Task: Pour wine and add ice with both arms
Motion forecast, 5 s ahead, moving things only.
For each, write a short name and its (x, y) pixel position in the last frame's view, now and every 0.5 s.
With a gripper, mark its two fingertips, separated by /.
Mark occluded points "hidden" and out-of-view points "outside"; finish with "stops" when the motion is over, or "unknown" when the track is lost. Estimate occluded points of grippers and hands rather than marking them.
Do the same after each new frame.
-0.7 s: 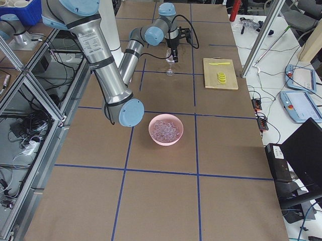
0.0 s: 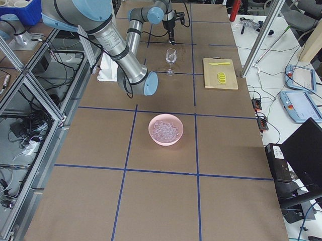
clear ice cube: (173, 44) (172, 46) (172, 48) (172, 51) (171, 57) (171, 61) stops
robot's right gripper: (173, 43)/(173, 45) (173, 45)/(173, 47) (172, 48)/(172, 50) (172, 49)/(172, 51) (171, 45)/(171, 51) (179, 50)/(181, 58) (189, 74)/(195, 83) (189, 108)/(197, 119) (178, 142)/(183, 158) (172, 157)/(175, 175) (171, 159)/(174, 176)

